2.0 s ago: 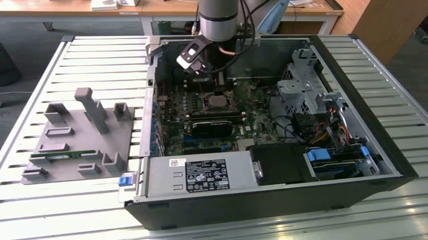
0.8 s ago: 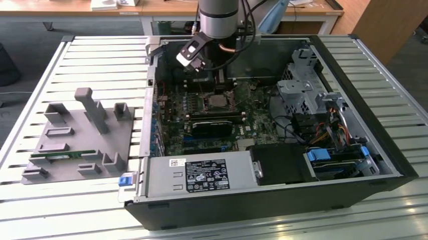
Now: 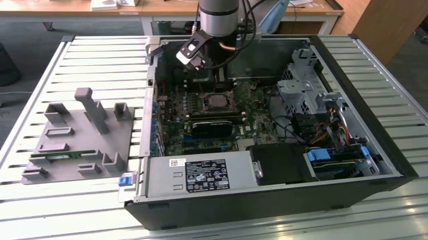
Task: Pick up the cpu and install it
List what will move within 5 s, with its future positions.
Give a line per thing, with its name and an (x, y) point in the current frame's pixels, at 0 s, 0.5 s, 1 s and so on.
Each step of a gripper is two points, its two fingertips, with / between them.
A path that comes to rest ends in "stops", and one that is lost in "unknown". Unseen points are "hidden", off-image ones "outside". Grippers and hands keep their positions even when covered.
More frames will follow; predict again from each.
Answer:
gripper: (219, 95)/(219, 95) (219, 95)/(219, 94) (219, 94)/(219, 94) (219, 94)/(219, 93) (219, 93)/(219, 93) (219, 93)/(219, 92) (219, 92)/(219, 92) (219, 90)/(219, 90) (219, 86)/(219, 85) (220, 80)/(220, 80) (220, 80)/(220, 80)

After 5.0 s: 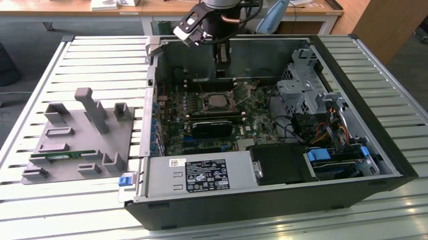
gripper: (220, 80)/(220, 80) (220, 84)/(220, 83) (222, 84)/(222, 83) (227, 83)/(227, 83) (226, 82)/(226, 82) (229, 82)/(229, 82) (232, 82)/(232, 82) (234, 82)/(234, 82) (236, 82)/(236, 82) (238, 82)/(238, 82) (241, 82)/(241, 81)

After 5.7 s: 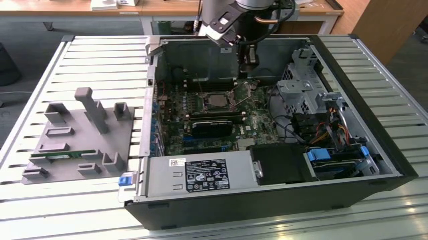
gripper: (241, 82)/(241, 82) (242, 82)/(242, 82) (242, 82)/(242, 82) (243, 83)/(243, 83) (244, 83)/(244, 83) (244, 83)/(244, 83) (245, 83)/(245, 83) (245, 83)/(245, 83) (248, 84)/(247, 84) stops

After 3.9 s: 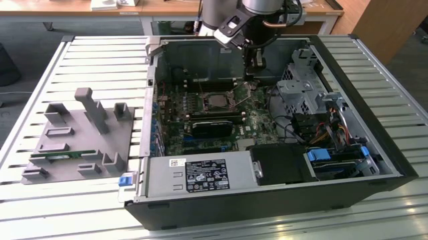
gripper: (247, 84)/(247, 84) (249, 85)/(249, 84) (249, 86)/(249, 86) (250, 87)/(250, 86) (252, 87)/(252, 87) (253, 88)/(253, 88) (255, 88)/(255, 88) (256, 90)/(256, 90) stops

